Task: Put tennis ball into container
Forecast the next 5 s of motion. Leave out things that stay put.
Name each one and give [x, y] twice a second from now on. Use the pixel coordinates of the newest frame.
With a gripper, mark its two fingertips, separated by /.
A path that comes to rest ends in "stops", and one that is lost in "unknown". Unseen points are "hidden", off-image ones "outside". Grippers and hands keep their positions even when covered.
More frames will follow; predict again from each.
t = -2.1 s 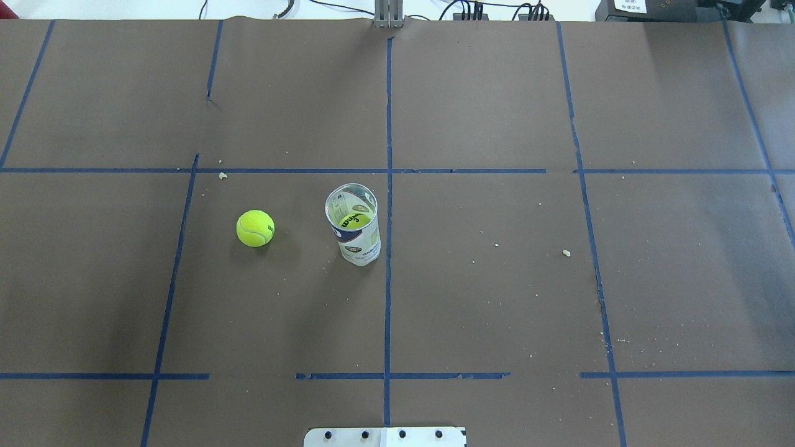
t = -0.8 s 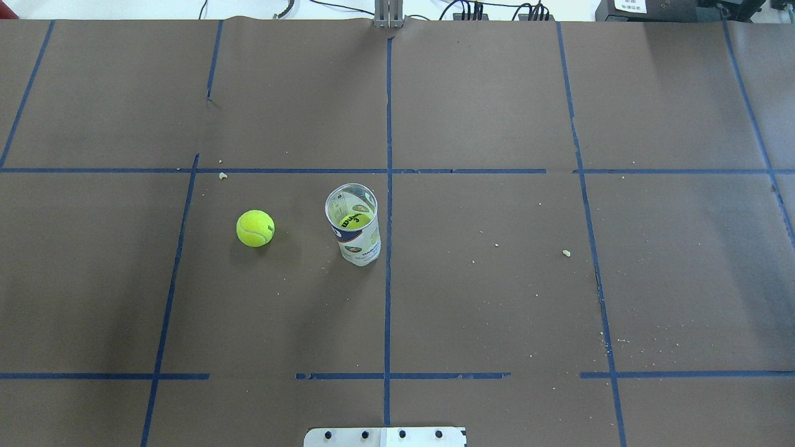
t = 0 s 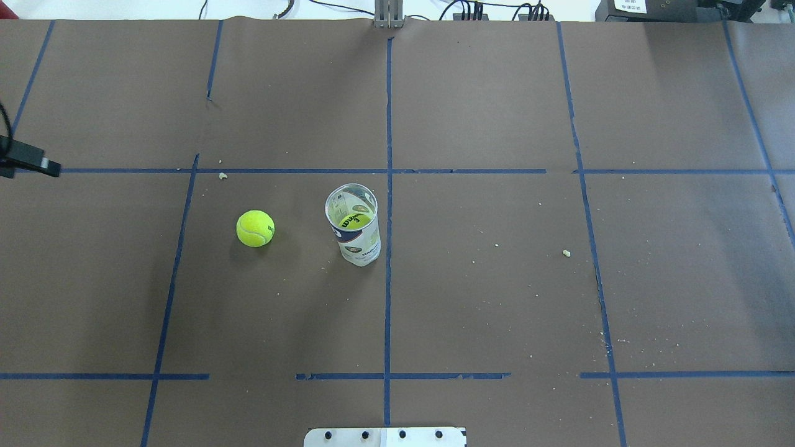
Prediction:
yellow tennis ball: [255, 228] [255, 228] [255, 228] [255, 228] [255, 228] [255, 228] [255, 228] [255, 228] [255, 228] [259, 215] [282, 197]
robot's left gripper: [13, 174]/[55, 173] [153, 205]/[199, 195] [217, 213]/[266, 205] [224, 220]/[272, 214] [230, 231]/[276, 226] [234, 240]/[279, 235] [237, 239]/[281, 234] [234, 229]/[278, 225] [239, 225]/[273, 221] [242, 213]/[273, 206] [270, 200]/[303, 180]

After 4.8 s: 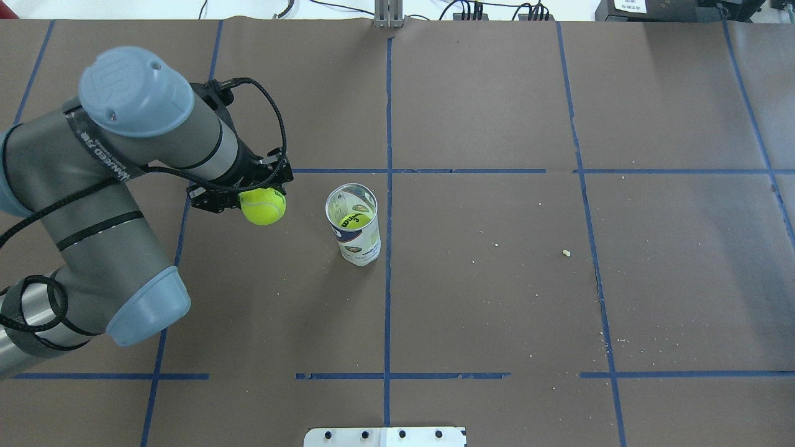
yellow tennis ball: [262, 204] [304, 190] [335, 184] [343, 193] [347, 197] [347, 197] [350, 202] [353, 207] stops
robot's left gripper: [249, 205]/[281, 191] [291, 198]/[323, 174] [316, 196]/[347, 172] [324, 207]/[355, 184] [326, 205]/[356, 183] [323, 205]/[355, 181] [319, 206]/[356, 178] [309, 202]/[353, 175] [187, 164]/[243, 151] outside/[21, 143] outside

